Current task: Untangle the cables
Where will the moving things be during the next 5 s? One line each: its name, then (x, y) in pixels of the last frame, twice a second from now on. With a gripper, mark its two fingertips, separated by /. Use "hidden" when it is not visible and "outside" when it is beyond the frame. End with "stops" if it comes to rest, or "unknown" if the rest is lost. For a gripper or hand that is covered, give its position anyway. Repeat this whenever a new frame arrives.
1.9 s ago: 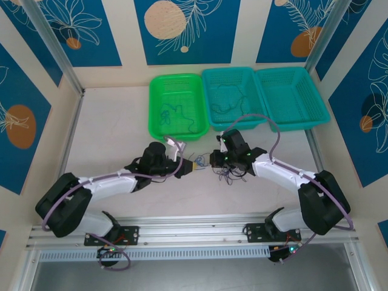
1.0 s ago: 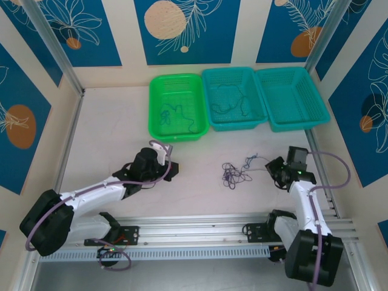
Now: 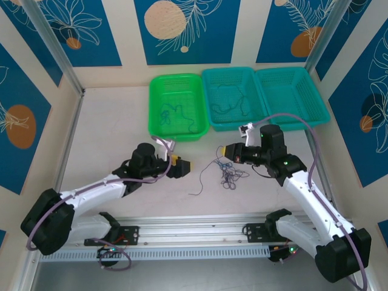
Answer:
blue cable: (223, 167) (210, 166) (207, 165) (206, 166) (204, 167) (199, 165) (191, 159) (183, 155) (176, 153) (163, 143) (179, 114)
black cable: (230, 173) (214, 172) (212, 170) (211, 170) (208, 170) (209, 168) (217, 161) (244, 160) (252, 166) (247, 166) (227, 166)
black cable: (231, 176) (215, 176) (213, 177) (211, 176) (209, 175) (210, 172) (217, 166) (243, 166) (250, 172) (244, 173) (227, 177)
black cable: (230, 175) (214, 175) (212, 176) (210, 175) (208, 174) (209, 170) (217, 164) (243, 165) (251, 170) (245, 171) (227, 173)
robot's left gripper: (181, 159)/(192, 163) (194, 162)/(204, 169) (208, 168)/(208, 168) (200, 169)/(200, 169) (199, 170)/(199, 171) (199, 170)/(199, 170) (185, 164)/(185, 165) (175, 167)/(176, 167) (159, 160)/(160, 160) (157, 155)/(158, 155) (179, 110)/(180, 110)
robot's right gripper: (222, 150)/(222, 151) (216, 147)/(216, 147) (219, 144)/(219, 144) (255, 164)/(256, 166) (213, 173)/(226, 169) (196, 175)/(204, 167) (213, 156)/(213, 156) (259, 158)/(260, 158) (278, 172)/(278, 173) (261, 167)/(262, 167) (229, 167)/(229, 167)

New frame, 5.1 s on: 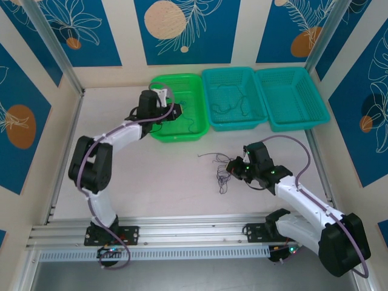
blue cable: (183, 107) (192, 116) stops
black cable: (222, 166) (212, 166) (200, 164) (199, 165) (202, 168) (205, 165) (207, 159) (204, 162) (201, 165) (197, 166) (190, 162)
black cable: (223, 178) (214, 176) (205, 173) (204, 173) (206, 174) (208, 170) (210, 166) (214, 172) (218, 179) (221, 183) (217, 179)
black cable: (223, 173) (213, 172) (203, 169) (202, 170) (204, 171) (206, 168) (209, 164) (213, 170) (217, 176) (219, 180) (216, 178)
robot's left gripper: (180, 109)/(181, 108) (172, 113)/(176, 112) (166, 151)/(170, 153) (174, 165)/(181, 174) (186, 151)/(194, 164) (200, 161)/(206, 175) (203, 155)/(209, 165) (205, 156)/(205, 156) (162, 142)/(162, 142) (162, 145)/(162, 145) (156, 143)/(156, 143)
robot's right gripper: (228, 168)/(228, 168) (216, 166)/(217, 166) (200, 160)/(201, 160) (203, 162)/(204, 161) (203, 162)/(203, 162) (208, 155)/(208, 155) (209, 149)/(209, 149) (224, 142)/(224, 142) (268, 155)/(269, 156) (244, 166)/(249, 170) (209, 174)/(216, 174)

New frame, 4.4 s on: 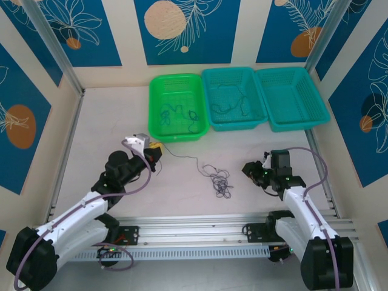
black cable: (199, 167) (192, 163) (185, 158) (179, 154) (177, 153) (181, 153) (200, 159) (214, 161) (221, 155) (232, 148) (238, 141)
black cable: (221, 184) (218, 180) (214, 177) (211, 176) (209, 178) (200, 176) (201, 173) (206, 169) (207, 164) (194, 156) (179, 154)
black cable: (220, 181) (216, 178) (213, 176) (209, 176) (207, 178) (196, 176) (198, 172) (203, 168) (204, 164) (188, 157) (170, 153)
robot's left gripper: (161, 144)/(161, 144) (160, 145)/(160, 145) (125, 139)/(125, 139) (140, 141)/(140, 141) (142, 140)/(142, 140) (142, 142)/(144, 142) (157, 149)/(170, 156) (192, 163)/(202, 178) (207, 164)/(209, 165) (188, 150)/(188, 150) (148, 169)/(148, 169)
robot's right gripper: (243, 169)/(247, 173) (208, 169)/(216, 169) (245, 174)/(251, 178) (220, 162)/(236, 162) (186, 166)/(196, 158) (190, 160)/(191, 160) (203, 151)/(204, 151) (205, 151)/(205, 151) (208, 145)/(208, 145) (265, 134)/(265, 134) (297, 110)/(297, 111)

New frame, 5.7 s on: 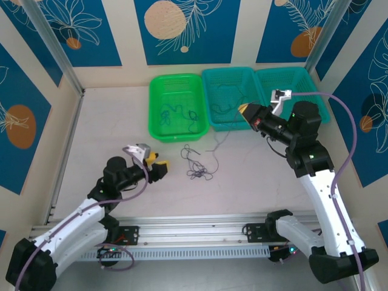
black cable: (221, 137) (228, 121) (233, 109) (229, 154) (221, 164) (214, 174) (221, 173) (231, 170) (242, 167) (243, 168) (242, 171)
black cable: (199, 171) (198, 167) (200, 159) (181, 156) (179, 156) (178, 155) (181, 158) (185, 162) (189, 166) stops
black cable: (193, 160) (192, 161) (195, 158) (178, 156) (176, 156) (175, 155) (175, 157) (176, 160) (177, 162) stops
robot's left gripper: (158, 155)/(169, 161) (202, 156)/(212, 169) (207, 157)/(210, 158) (184, 149)/(185, 149) (179, 145)/(180, 145) (181, 147)/(182, 147) (177, 146)/(179, 148) (165, 154)/(168, 155) (170, 152)/(183, 159) stops
robot's right gripper: (241, 107)/(241, 107) (237, 90)/(237, 91) (265, 71)/(265, 71) (270, 128)/(270, 128) (247, 166)/(261, 179) (198, 164)/(212, 157) (194, 147)/(195, 146) (231, 132)/(232, 132) (243, 119)/(243, 120) (244, 178)/(248, 180) (232, 175)/(252, 186)

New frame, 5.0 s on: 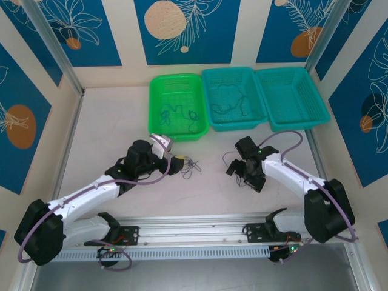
black cable: (242, 171) (244, 170) (252, 142) (284, 72) (282, 69) (282, 108) stops
black cable: (190, 167) (190, 167) (190, 167) (190, 167) (190, 167) (190, 167) (190, 167) (190, 167) (197, 165) (212, 161) (220, 160)
black cable: (178, 162) (178, 162) (178, 162) (178, 162) (178, 162) (178, 162) (178, 162) (177, 163) (173, 163) (167, 163) (165, 164)
robot's left gripper: (171, 149)/(184, 158) (172, 152)/(184, 162) (185, 161)/(192, 181) (189, 158)/(195, 178) (189, 158)/(197, 178) (179, 153)/(192, 169) (160, 152)/(179, 158) (152, 162)/(168, 159) (162, 164)/(162, 164) (145, 162)/(145, 162) (140, 160)/(155, 155)
robot's right gripper: (232, 175)/(252, 186) (235, 177)/(244, 181) (247, 151)/(247, 152) (283, 67)/(283, 68) (288, 65)/(289, 65) (275, 85)/(290, 98) (238, 101)/(253, 109) (190, 158)/(204, 159) (198, 165)/(198, 165) (234, 161)/(235, 162) (224, 164)/(225, 164)

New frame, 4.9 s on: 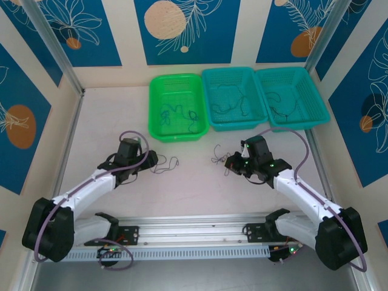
black cable: (222, 159) (212, 162) (229, 135) (255, 121) (280, 107) stops
black cable: (164, 164) (166, 164) (166, 164) (166, 164) (166, 164) (166, 164) (166, 164) (166, 165) (166, 171) stops
robot's left gripper: (141, 161)/(154, 157) (170, 155)/(184, 159) (197, 158)/(207, 172) (195, 154)/(206, 172) (190, 152)/(202, 169) (180, 148)/(195, 164) (154, 150)/(174, 157) (138, 156)/(158, 157) (139, 163)/(158, 161) (151, 173)/(166, 169) (155, 174)/(166, 170)
robot's right gripper: (226, 163)/(226, 164) (218, 163)/(218, 163) (233, 136)/(233, 136) (282, 92)/(282, 93) (284, 88)/(288, 97) (264, 99)/(271, 107) (196, 147)/(205, 148) (175, 160)/(182, 159) (176, 164)/(177, 164) (174, 164)/(174, 164) (172, 166)/(172, 166)

